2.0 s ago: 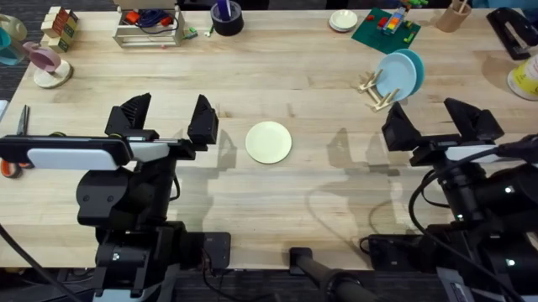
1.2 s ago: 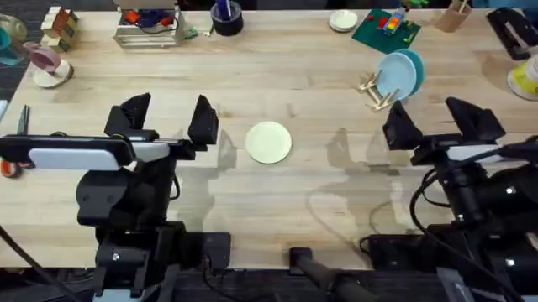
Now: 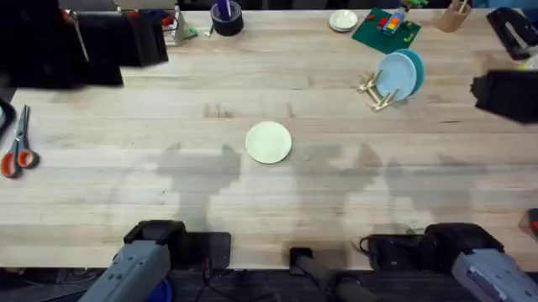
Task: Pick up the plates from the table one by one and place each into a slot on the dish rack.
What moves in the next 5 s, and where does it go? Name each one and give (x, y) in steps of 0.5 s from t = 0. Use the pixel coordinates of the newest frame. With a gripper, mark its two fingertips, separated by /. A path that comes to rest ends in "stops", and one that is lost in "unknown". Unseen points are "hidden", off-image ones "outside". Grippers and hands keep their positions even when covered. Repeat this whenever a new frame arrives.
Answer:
robot's left gripper: (67, 34)/(147, 36) (92, 30)/(164, 31) (117, 31)/(138, 31) (152, 34)/(152, 34) (203, 47)/(204, 47) (230, 88)/(230, 88) (248, 118)/(248, 118) (250, 123)/(250, 123) (252, 137)/(252, 137) stops
robot's right gripper: (482, 81)/outside (455, 76)/(522, 70) (452, 76)/(517, 70) (452, 76)/(517, 70) (452, 75)/(517, 70) (452, 75)/(517, 70) (452, 75)/(517, 69) (452, 75)/(517, 69) (452, 75)/(517, 69) (452, 75)/(517, 69) (444, 75)/(506, 70)

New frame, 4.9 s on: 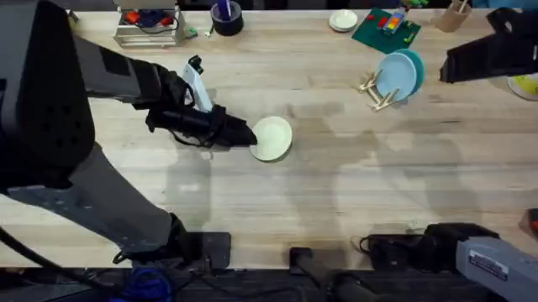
cream plate: (271, 138) (271, 138) (271, 138) (271, 138) (271, 138) (271, 138) (270, 138) (268, 138) (267, 137) (281, 143) (317, 133)
robot's left gripper: (254, 139)/(254, 139) (254, 139)/(254, 139) (254, 139)/(254, 139) (254, 139)/(254, 139) (254, 139)/(254, 139) (254, 139)/(254, 139) (254, 139)/(254, 139) (254, 139)/(254, 139) (254, 139)/(254, 139) (251, 143)/(251, 143) (237, 121)/(237, 121)
robot's right gripper: (449, 75)/(512, 70) (408, 70)/(454, 77) (350, 57)/(386, 71) (302, 88)/(336, 105) (293, 106)/(325, 122) (270, 120)/(300, 132) (260, 129)/(289, 139) (259, 131)/(279, 137) (269, 135)/(269, 135) (274, 139)/(274, 139) (320, 132)/(320, 132)

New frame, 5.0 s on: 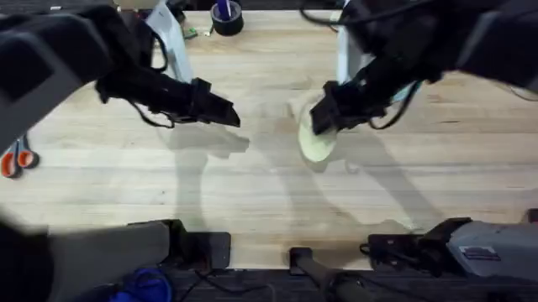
cream plate: (317, 133) (368, 107) (406, 88) (422, 77) (426, 64) (409, 57) (397, 61) (398, 63) (398, 66) (395, 69) (395, 80)
robot's left gripper: (237, 121)/(237, 121) (204, 120)/(204, 120) (162, 100)/(162, 100) (132, 98)/(188, 102) stops
robot's right gripper: (320, 132)/(320, 132) (371, 105)/(372, 104) (409, 85)/(409, 85) (414, 80)/(414, 80) (438, 59)/(439, 59) (409, 58)/(409, 58) (402, 56)/(402, 56) (405, 57)/(405, 57) (399, 63)/(399, 63) (394, 67)/(394, 67) (389, 75)/(395, 71)

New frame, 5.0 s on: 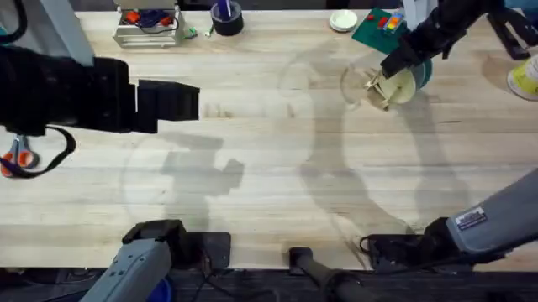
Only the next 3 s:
robot's right gripper: (389, 75)/(395, 71) (389, 75)/(395, 72) (413, 51)/(420, 47) (440, 44)/(443, 42) (468, 30)/(469, 30) (508, 32)/(511, 31) outside

